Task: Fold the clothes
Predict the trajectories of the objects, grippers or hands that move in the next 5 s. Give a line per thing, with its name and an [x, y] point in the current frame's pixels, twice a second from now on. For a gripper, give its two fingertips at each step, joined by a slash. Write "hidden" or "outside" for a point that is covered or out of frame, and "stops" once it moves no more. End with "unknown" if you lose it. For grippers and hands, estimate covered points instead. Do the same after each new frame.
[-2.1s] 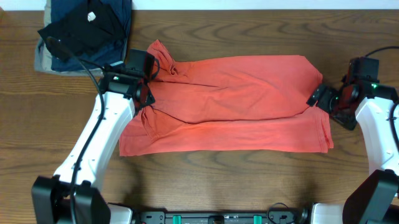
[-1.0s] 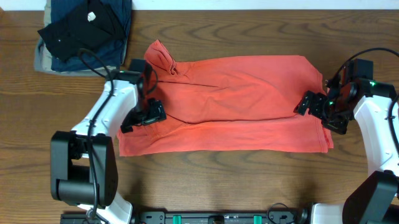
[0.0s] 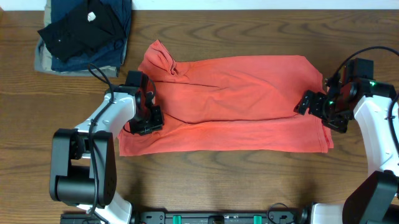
robot's left gripper: [155, 131]/[161, 129] [160, 119]/[161, 119] [161, 106]/[163, 105] [161, 93]/[164, 92] [145, 104]/[159, 97] [155, 121]/[168, 114] [161, 117]/[172, 112] [159, 116]/[169, 112] [163, 118]/[167, 116] [165, 110]/[165, 110] [166, 98]/[167, 98]
robot's right gripper: [296, 109]/[323, 123] [296, 109]/[323, 122] [296, 109]/[323, 122] [296, 110]/[323, 123] [296, 110]/[323, 123] [295, 110]/[322, 123] [291, 123]/[316, 135] stops

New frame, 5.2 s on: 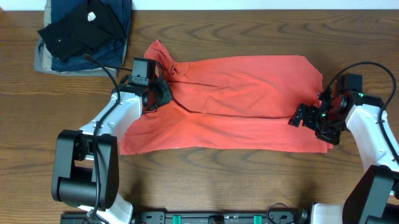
robot's left gripper: [166, 95]/[167, 95] [164, 102]/[183, 96] [161, 63]/[184, 57] [168, 71]/[187, 66] [170, 74]/[186, 69] [172, 72]/[184, 68] [167, 73]/[180, 68] [168, 74]/[178, 70] [171, 74]/[175, 73] [172, 68]/[172, 68] [169, 67]/[169, 67]
robot's right gripper: [290, 122]/[316, 135] [290, 123]/[316, 135] [293, 93]/[319, 105] [277, 96]/[304, 104] [277, 97]/[304, 106] [277, 97]/[304, 107] [277, 98]/[304, 107] [277, 98]/[304, 107] [279, 98]/[306, 107] [282, 97]/[310, 106] [296, 72]/[322, 80]

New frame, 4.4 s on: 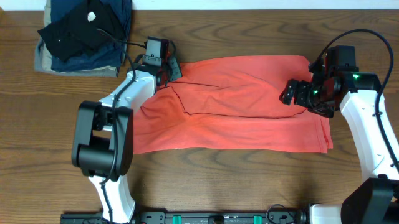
red t-shirt: [228, 105] [228, 105] [228, 106] [228, 106] [228, 107] [227, 107] [226, 110] [225, 115] [221, 119] [219, 121] [217, 121]
robot's left gripper: [172, 70]/[173, 69] [169, 65]/[169, 65] [167, 78]/[168, 78] [166, 82]/[167, 82] [166, 82]/[167, 82] [166, 76]/[166, 75] [161, 71]/[161, 71] [153, 91]/[154, 91] [147, 110]/[148, 110] [146, 116]/[147, 116] [138, 119]/[139, 119]
robot's right gripper: [281, 97]/[309, 107] [293, 78]/[320, 86] [302, 44]/[328, 52] [307, 59]/[329, 66] [302, 63]/[316, 67] [311, 65]/[311, 65] [318, 68]/[318, 68] [321, 76]/[321, 76] [325, 92]/[325, 92] [332, 98]/[332, 98] [330, 109]/[330, 109]

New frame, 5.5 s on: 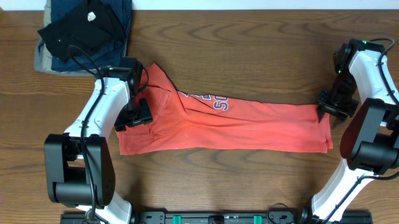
robot's left gripper: [127, 129]/[144, 124] [133, 117]/[150, 112] [147, 99]/[166, 96] [152, 97]/[170, 97] [155, 102]/[162, 102] [152, 104]/[153, 104] [137, 110]/[141, 109] [136, 110]/[140, 110] [136, 111]/[140, 110] [128, 113]/[132, 112] [105, 119]/[106, 118]
robot's right gripper: [320, 122]/[333, 128] [310, 118]/[339, 131] [288, 113]/[318, 121] [276, 113]/[306, 119] [275, 113]/[305, 119] [275, 112]/[305, 118] [275, 112]/[305, 118] [270, 117]/[282, 119] [267, 124]/[273, 125] stops

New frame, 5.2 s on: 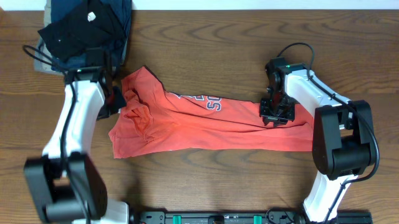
robot's left gripper: [108, 111]/[109, 110] [158, 90]/[159, 90] [152, 104]/[153, 104] [136, 113]/[137, 112] [110, 115]/[111, 115] [141, 109]/[142, 108] [149, 125]/[150, 125] [124, 140]/[125, 140] [140, 102]/[141, 102] [159, 114]/[159, 114] [149, 115]/[149, 114]
robot's right gripper: [266, 124]/[274, 125] [266, 124]/[273, 126] [267, 125]/[273, 126] [267, 125]/[273, 126] [267, 125]/[273, 127] [261, 125]/[280, 128] [261, 125]/[281, 129] [261, 126]/[281, 129] [265, 124]/[285, 129] [258, 125]/[258, 125] [262, 130]/[262, 130]

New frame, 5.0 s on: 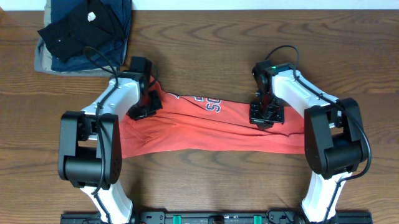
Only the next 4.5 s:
red t-shirt: [209, 123] [206, 127] [204, 127] [203, 128] [203, 128] [206, 128] [215, 128] [215, 128] [205, 128] [198, 128]
robot's left gripper: [149, 115]/[149, 114] [130, 127]/[131, 127] [109, 120]/[125, 111] [107, 122]/[128, 110] stops
robot's right gripper: [262, 130]/[262, 130] [285, 133]/[285, 133] [314, 111]/[338, 123] [314, 112]/[338, 127] [303, 124]/[324, 138] [303, 138]/[303, 139] [321, 133]/[321, 133] [325, 123]/[325, 123] [281, 119]/[281, 119] [249, 124]/[250, 124]

